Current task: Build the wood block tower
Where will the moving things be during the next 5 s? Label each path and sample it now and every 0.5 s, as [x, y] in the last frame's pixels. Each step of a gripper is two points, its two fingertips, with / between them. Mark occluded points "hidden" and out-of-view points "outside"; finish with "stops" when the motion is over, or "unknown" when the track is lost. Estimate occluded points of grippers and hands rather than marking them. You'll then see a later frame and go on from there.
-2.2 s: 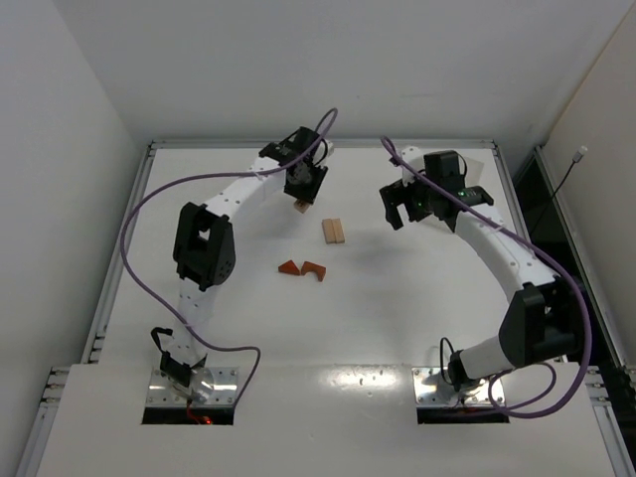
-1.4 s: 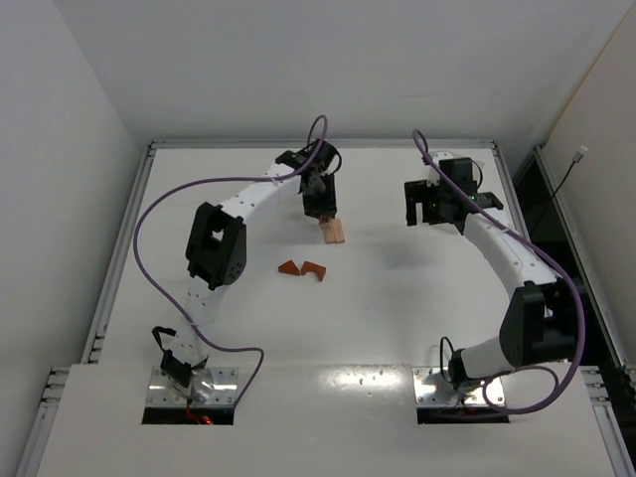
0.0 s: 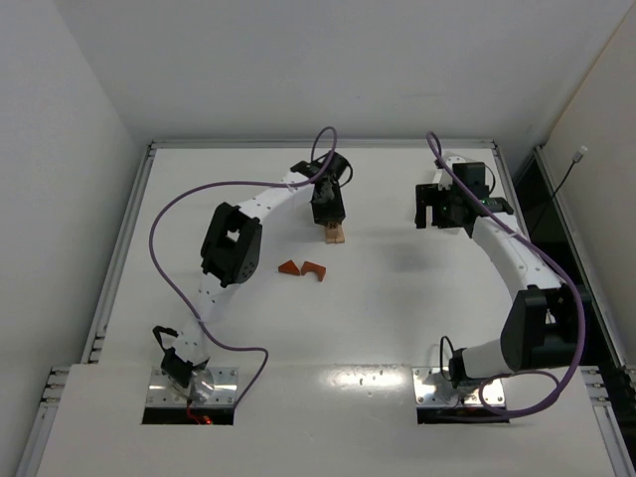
robot's left gripper: [334, 225]/[341, 224] [335, 225]/[342, 224] [335, 227]/[342, 226] [333, 227]/[346, 225] [328, 213]/[348, 211] [239, 141]/[268, 135] [202, 202]/[233, 193] [186, 207]/[217, 197] [187, 212]/[217, 202] [189, 213]/[218, 203] [222, 227]/[239, 215]
robot's right gripper: [416, 220]/[444, 218] [419, 220]/[446, 218] [419, 220]/[446, 218] [419, 220]/[446, 218] [418, 220]/[445, 217] [367, 226]/[378, 213] [319, 268]/[323, 251] [313, 264]/[318, 250] [310, 269]/[313, 258] [315, 269]/[315, 269] [321, 227]/[322, 225]

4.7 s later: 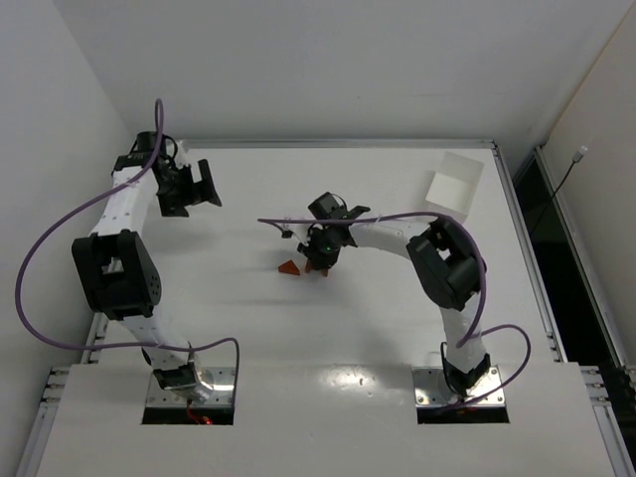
red-brown arch block: [317, 267] hidden [318, 240] [312, 240] [312, 233] [315, 231] stops
robot's left gripper: [193, 213]/[222, 203] [238, 228]/[248, 216] [269, 213]/[279, 218] [290, 219]/[302, 235] [296, 225]/[304, 238] [297, 227]/[306, 243] [297, 230]/[306, 245] [299, 230]/[310, 249] [299, 228]/[310, 247] [301, 231]/[311, 248] [303, 225]/[313, 244]
robot's right gripper: [316, 266]/[317, 265] [322, 212]/[323, 210] [319, 241]/[319, 239] [305, 237]/[305, 236] [308, 234]/[308, 233] stops

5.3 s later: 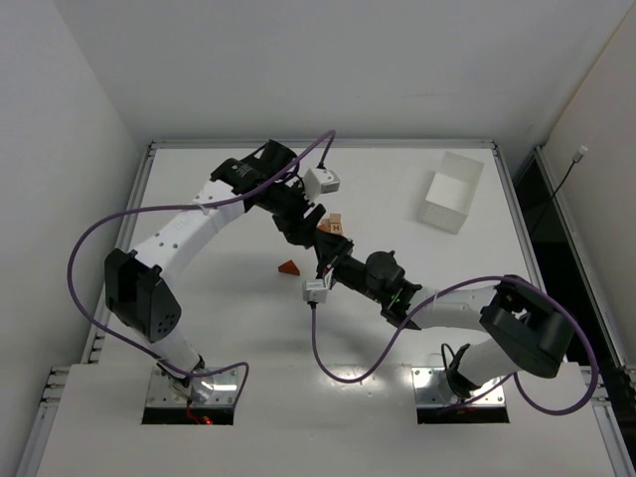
red-brown arch block: [319, 230] [319, 230] [314, 226] [302, 212] [320, 209] [328, 217] [334, 223] stops
robot's left gripper: [306, 230]/[313, 243] [311, 238]/[314, 244] [306, 234]/[310, 240] [298, 219]/[305, 221] [325, 211]/[332, 211] [337, 224]/[344, 225] [334, 226]/[341, 227] [330, 222]/[337, 222] [332, 224]/[339, 224] stops
robot's right gripper: [311, 237]/[312, 235] [313, 239]/[313, 237] [315, 231]/[321, 213] [384, 230]/[402, 214] [440, 221]/[465, 218] [434, 224]/[456, 222] [435, 224]/[455, 223] [430, 226]/[449, 225] stops

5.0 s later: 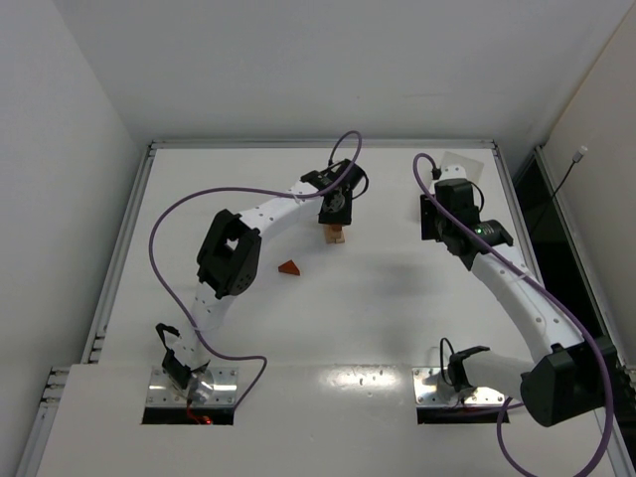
robot's left gripper: [336, 224]/[343, 224] [336, 223]/[343, 224] [331, 225]/[341, 225] [324, 228]/[345, 229] [326, 227]/[348, 228] [329, 219]/[351, 220] [334, 211]/[356, 213] [326, 180]/[350, 181] [264, 176]/[288, 171] [215, 194]/[238, 187] [199, 209]/[226, 198]
robot's right gripper: [429, 226]/[446, 224] [429, 224]/[445, 223] [429, 225]/[445, 224] [428, 226]/[444, 224] [427, 225]/[443, 224] [427, 223]/[443, 222] [427, 224]/[443, 222] [413, 233]/[420, 231] [382, 237]/[385, 237] [321, 235]/[326, 228] [302, 268]/[308, 257]

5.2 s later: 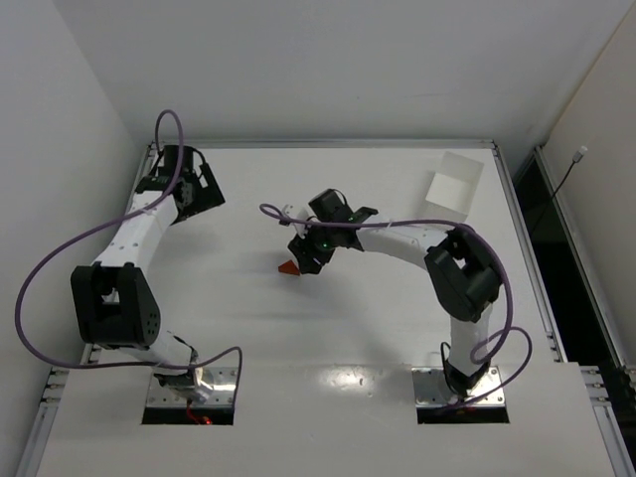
red-brown triangular block: [289, 268] [289, 268] hidden hidden hidden [306, 247] stops
robot's left gripper: [190, 216]/[219, 203] [188, 219]/[216, 206] [191, 223]/[218, 210] [220, 225]/[238, 212] [261, 204]/[265, 199] [280, 226]/[285, 231] [292, 226]/[299, 241] [306, 232]/[311, 249] [308, 231]/[315, 249] [309, 234]/[315, 247] [312, 238]/[316, 248]
robot's right gripper: [301, 271]/[307, 260] [293, 275]/[299, 264] [293, 271]/[296, 266] [308, 248]/[309, 246] [315, 230]/[316, 227] [312, 249]/[312, 246] stops

